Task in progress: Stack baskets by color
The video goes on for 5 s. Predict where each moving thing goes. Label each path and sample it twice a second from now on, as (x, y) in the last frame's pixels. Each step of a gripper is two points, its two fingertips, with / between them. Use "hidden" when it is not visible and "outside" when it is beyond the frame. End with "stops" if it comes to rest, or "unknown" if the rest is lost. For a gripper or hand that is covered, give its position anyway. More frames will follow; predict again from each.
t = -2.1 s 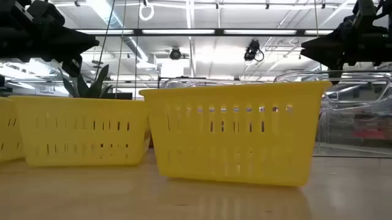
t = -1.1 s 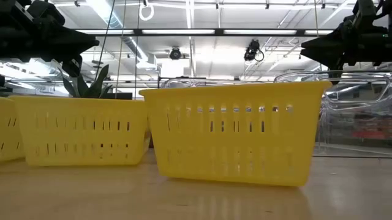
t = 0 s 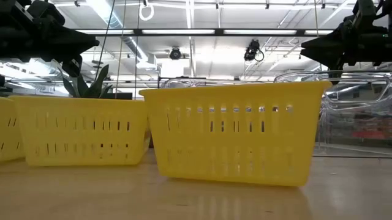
robot's right gripper: (300, 47)/(299, 53) (300, 47)/(299, 53) (300, 47)/(299, 53) (300, 47)/(299, 52) (308, 17)/(306, 22) (300, 20)/(299, 25) (284, 41)/(284, 46) (270, 35)/(270, 40) (257, 37)/(257, 41) (250, 37)/(250, 43) (248, 31)/(248, 42)

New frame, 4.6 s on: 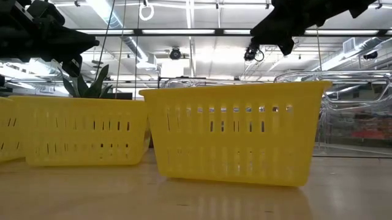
clear plastic bin: (338, 114) (338, 114) (338, 114) (338, 114) (338, 114) (338, 114) (338, 114) (344, 112) (333, 75) (306, 50) (284, 57)
robot's right gripper: (250, 33)/(250, 41) (247, 33)/(247, 43) (249, 32)/(248, 42) (269, 47)/(267, 56) (320, 64)/(309, 79) (343, 93)/(324, 104) (353, 122)/(339, 125) (365, 117)/(365, 118) (343, 50)/(343, 50) (292, 31)/(292, 31) (265, 55)/(265, 55)

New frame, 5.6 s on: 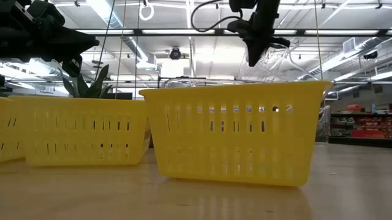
clear plastic bin: (284, 76) (292, 89) (295, 95) (294, 97) (292, 93) (290, 93) (292, 95) (293, 97) (294, 100) (293, 108) (290, 108)
clear plastic bin: (287, 121) (293, 121) (298, 121) (298, 121) (297, 121) (296, 121) (296, 121) (297, 121) (297, 121) (298, 121) (293, 120)
robot's right gripper: (251, 66)/(251, 66) (256, 79)/(256, 79) (257, 91)/(259, 91) (255, 92)/(259, 93) (258, 84)/(259, 84) (260, 84)/(261, 84) (261, 84)/(261, 84) (261, 84)/(261, 84) (264, 95)/(264, 95) (265, 106)/(265, 106) (253, 104)/(259, 106)

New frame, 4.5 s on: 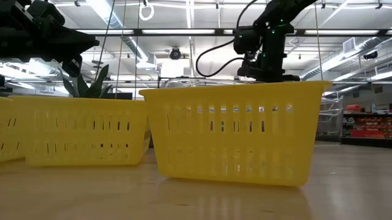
clear plastic bin: (298, 121) (293, 120) (288, 120) stops
robot's right gripper: (264, 106)/(265, 107) (252, 103)/(258, 105) (250, 85)/(261, 90) (248, 71)/(255, 74) (239, 39)/(243, 45) (241, 31)/(243, 41) (219, 15)/(217, 28) (206, 59)/(203, 67) (202, 81)/(197, 86) (201, 107)/(200, 107) (205, 106)/(205, 106)

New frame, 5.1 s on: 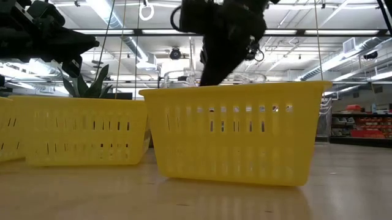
clear plastic bin: (214, 110) (205, 59) (215, 44) (250, 47) (268, 65) (271, 80) (273, 87) (273, 91) (273, 100) (273, 103) (273, 103)
clear plastic bin: (288, 121) (288, 121) (288, 121) (288, 121) (288, 121) (286, 121) (283, 121) stops
robot's right gripper: (199, 97)/(199, 97) (191, 43)/(191, 43) (200, 31)/(200, 31) (229, 43)/(229, 43) (240, 61)/(241, 61) (239, 78)/(240, 78) (236, 82)/(236, 82) (233, 84)/(234, 84) (231, 85)/(237, 84) (230, 85)/(240, 84) (230, 69)/(239, 70)

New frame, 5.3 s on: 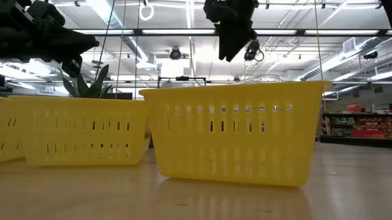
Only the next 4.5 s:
robot's left gripper: (95, 40)/(93, 38) (95, 40)/(93, 38) (95, 41)/(93, 38) (94, 30)/(93, 27) (90, 6)/(90, 5) (74, 1)/(73, 0) (33, 10)/(32, 9) outside outside outside
robot's right gripper: (221, 59)/(227, 61) (217, 59)/(221, 61) (212, 24)/(215, 29) (214, 11)/(215, 19) (214, 7)/(215, 15) (218, 16)/(218, 24) (219, 19)/(219, 26) (220, 21)/(220, 28) (222, 26)/(221, 32) (222, 27)/(222, 34)

